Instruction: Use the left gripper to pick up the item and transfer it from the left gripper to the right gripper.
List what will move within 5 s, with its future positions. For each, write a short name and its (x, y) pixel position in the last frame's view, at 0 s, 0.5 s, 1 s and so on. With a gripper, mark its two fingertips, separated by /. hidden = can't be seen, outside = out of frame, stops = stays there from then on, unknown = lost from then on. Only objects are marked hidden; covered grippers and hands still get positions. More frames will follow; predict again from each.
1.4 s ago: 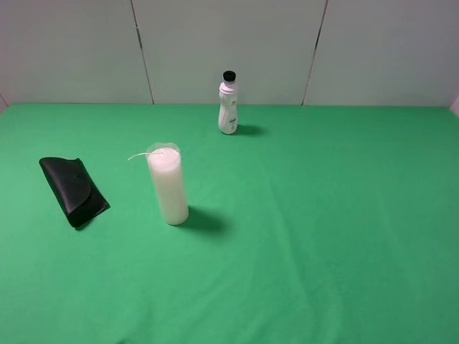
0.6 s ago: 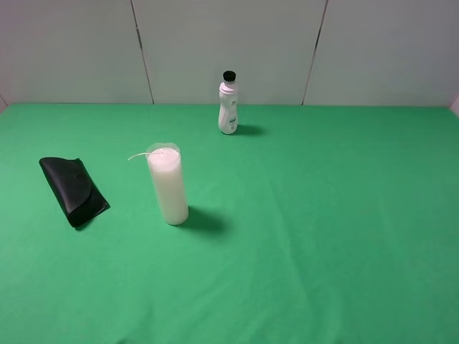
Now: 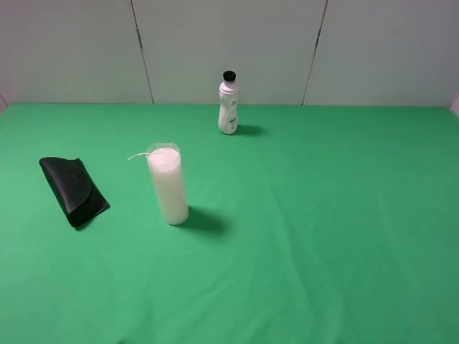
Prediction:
left gripper: outside outside outside (0, 205)/(19, 172) (3, 209)/(61, 177) (25, 214)/(88, 183) (40, 216)/(100, 184) (45, 217)/(102, 185) (53, 218)/(104, 187) (61, 218)/(106, 190) (68, 215)/(104, 192)

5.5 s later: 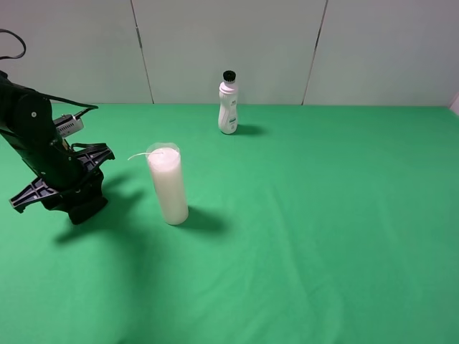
black leather glasses case: (74, 189) (68, 182) (51, 165) (45, 136) (55, 108) (110, 93) (168, 91) (209, 107) (245, 116) (258, 116) (261, 119)
left gripper: (70, 211)/(100, 191) (63, 206)/(96, 187) (38, 192)/(78, 177) (20, 165)/(63, 153) (35, 138)/(67, 126) (92, 125)/(112, 112) (147, 123)/(159, 108) (182, 135)/(188, 118) (209, 140)/(211, 122) (219, 138)/(220, 120) (222, 142)/(223, 124)

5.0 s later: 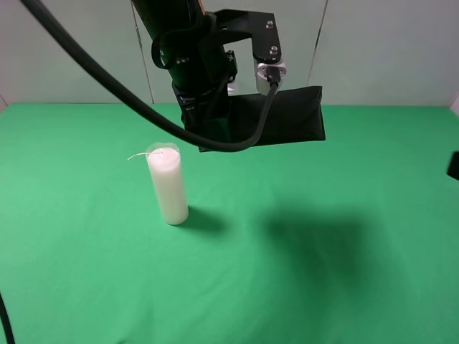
black leather glasses case: (261, 119) (261, 120) (262, 121) (261, 122) (256, 124) (251, 127) (247, 130) (248, 140) (251, 147) (254, 147) (256, 147)
left gripper: (222, 142)/(223, 124) (223, 145)/(224, 126) (224, 146)/(224, 128) (223, 147)/(223, 128) (216, 149)/(218, 130) (210, 151)/(213, 132) (206, 152)/(209, 134) (219, 155)/(221, 129) (230, 143)/(229, 112) (217, 110)/(212, 80) (174, 78)/(170, 53)
right gripper: (453, 156)/(448, 171) (375, 134)/(372, 146) (325, 124)/(325, 135) (301, 119)/(304, 130) (297, 120)/(300, 129) (293, 120)/(295, 129) (290, 122)/(292, 129) (287, 131)/(289, 137) (286, 136)/(288, 143) stops

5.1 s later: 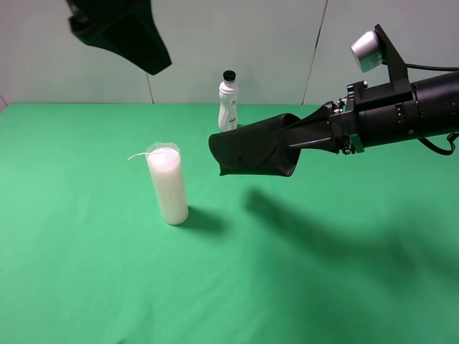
black leather glasses case: (256, 147) (259, 146) (261, 146) (262, 146) (264, 146) (266, 144) (271, 141) (276, 137) (290, 133) (304, 129) (322, 132)
left gripper: (162, 71)/(159, 47) (96, 100)/(93, 79) outside outside outside outside outside outside outside outside outside
right gripper: (286, 136)/(288, 143) (286, 136)/(288, 143) (286, 136)/(288, 142) (286, 135)/(288, 142) (287, 135)/(289, 141) (287, 134)/(289, 140) (287, 131)/(290, 137) (288, 129)/(292, 133) (296, 124)/(301, 127) (306, 121)/(313, 123) (321, 123)/(328, 124)

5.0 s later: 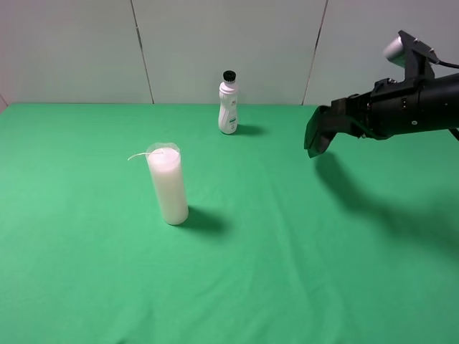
black leather glasses case: (320, 131) (347, 148) (345, 156) (345, 161) (340, 168) (330, 175) (323, 180) stops
right gripper: (319, 121)/(326, 123) (342, 141)/(352, 139) (337, 160)/(352, 157) (338, 167)/(353, 164) (334, 174)/(353, 175) (327, 181)/(353, 188) (324, 181)/(354, 189) (340, 174)/(377, 174) (377, 168)/(435, 164) (420, 194)/(458, 193) outside

